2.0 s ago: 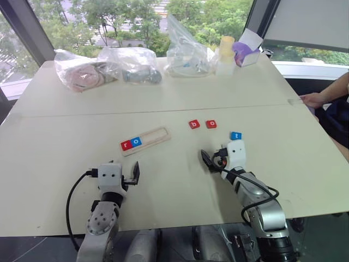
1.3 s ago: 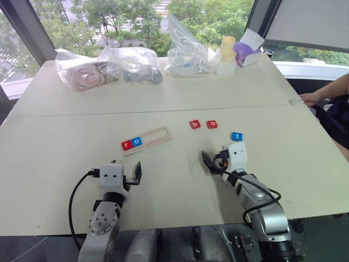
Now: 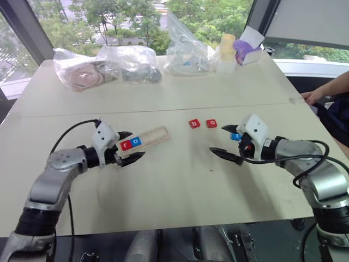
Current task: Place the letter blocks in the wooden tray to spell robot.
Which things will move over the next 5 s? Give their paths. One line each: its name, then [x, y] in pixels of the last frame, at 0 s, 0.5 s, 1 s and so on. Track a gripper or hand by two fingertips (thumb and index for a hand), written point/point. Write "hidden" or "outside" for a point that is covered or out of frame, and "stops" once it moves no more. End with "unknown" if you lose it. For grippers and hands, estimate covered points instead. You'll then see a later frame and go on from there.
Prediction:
wooden tray: [145, 141] [146, 141] [146, 141] [146, 139] [159, 157] [172, 174] [173, 178] stops
red letter r block: [125, 145] [127, 145] [127, 145] [127, 143] [138, 158] [149, 174] [150, 177] stops
blue letter o block: [135, 142] [136, 141] [136, 141] [137, 140] [149, 156] [161, 172] [161, 177] stops
red letter b block: [194, 123] [195, 123] [195, 123] [195, 123] [195, 123] [195, 123] [193, 124] [189, 123] [189, 123] [191, 124] [210, 132]
left gripper: [133, 134]/[145, 152] [125, 132]/[132, 152] [126, 138]/[133, 156] [127, 137]/[133, 152] [139, 151]/[143, 170] [151, 165]/[152, 187] [150, 169]/[152, 192] [134, 168]/[139, 193] [120, 165]/[128, 187] [123, 160]/[132, 181] [125, 153]/[135, 175]
right gripper: [209, 148]/[221, 128] [203, 151]/[214, 128] [200, 153]/[211, 129] [201, 151]/[213, 128] [200, 150]/[212, 127] [200, 149]/[212, 126] [193, 141]/[207, 122] [183, 128]/[199, 113] [177, 126]/[192, 114] [181, 126]/[194, 117] [204, 134]/[214, 126]
human hand: [300, 94]/[304, 100] [302, 94]/[305, 100] [302, 94]/[305, 100] [301, 95]/[304, 102] [301, 95]/[305, 101] [301, 94]/[305, 101] [298, 94]/[302, 100] [293, 90]/[296, 97] [292, 90]/[296, 96] [292, 90]/[296, 96] [297, 91]/[302, 98]

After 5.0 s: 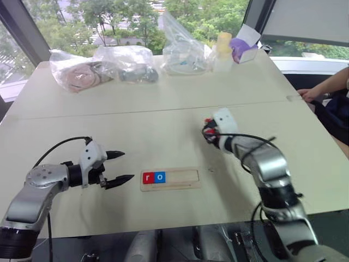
red letter b block: [210, 132] [218, 146] [225, 160] [225, 168] [201, 169] [178, 169] [172, 176] stops
red letter o block: [210, 122] [211, 122] [211, 123] [212, 123] [212, 123] [212, 123] [212, 123] [212, 123] [212, 123] [210, 122] [214, 129]
left gripper: [125, 153]/[135, 175] [128, 152]/[137, 174] [130, 151]/[139, 173] [132, 152]/[140, 174] [134, 151]/[141, 176] [137, 151]/[142, 178] [138, 154]/[143, 181] [138, 153]/[144, 179] [139, 152]/[145, 179] [141, 149]/[147, 176] [142, 151]/[149, 177]
right gripper: [204, 134]/[214, 126] [214, 151]/[220, 137] [223, 168]/[226, 148] [225, 177]/[226, 154] [202, 177]/[203, 159] [179, 176]/[179, 163] [173, 183]/[174, 169] [173, 182]/[174, 168] [174, 163]/[177, 141] [204, 125]/[209, 113] [206, 131]/[211, 120]

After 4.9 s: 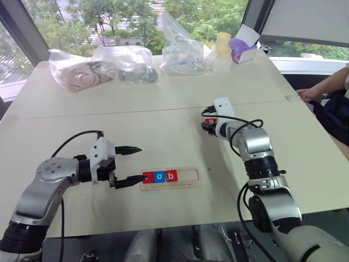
red letter o block: [210, 122] [227, 157] [232, 170] [232, 171] [226, 170] [201, 168] [187, 173] [185, 174] stops
left gripper: [142, 150]/[148, 176] [143, 152]/[149, 178] [145, 151]/[152, 176] [144, 151]/[151, 177] [143, 151]/[151, 176] [143, 149]/[151, 175] [144, 149]/[152, 175] [144, 150]/[152, 175] [145, 149]/[153, 175] stops
right gripper: [202, 124]/[207, 114] [221, 158]/[227, 148] [224, 168]/[235, 153] [232, 181]/[231, 160] [228, 176]/[223, 159] [202, 175]/[202, 162] [188, 179]/[188, 166] [185, 181]/[185, 167] [196, 174]/[197, 154] [211, 153]/[218, 137] [227, 135]/[237, 128]

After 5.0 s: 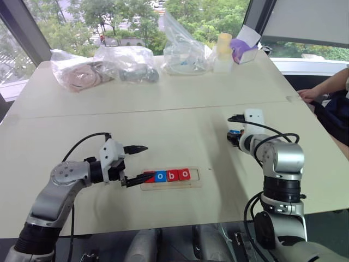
blue letter t block: [235, 134] [230, 151] [226, 164] [226, 166] [227, 167] [220, 170] [208, 172] [198, 174] stops
right gripper: [227, 135]/[237, 128] [225, 153]/[234, 146] [218, 165]/[232, 154] [222, 169]/[233, 151] [223, 179]/[226, 156] [218, 178]/[217, 162] [206, 178]/[205, 165] [197, 181]/[196, 167] [193, 181]/[192, 168] stops

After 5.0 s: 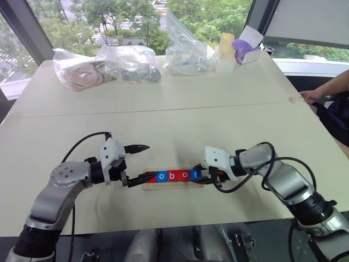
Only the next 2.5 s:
red letter r block: [151, 177] [151, 180] [151, 182] stops
blue letter t block: [196, 175] [195, 173] [194, 170] [193, 169] stops
right gripper: [193, 181]/[193, 168] [196, 178]/[196, 161] [198, 176]/[198, 154] [198, 175]/[200, 152] [197, 173]/[200, 150] [205, 177]/[207, 152]

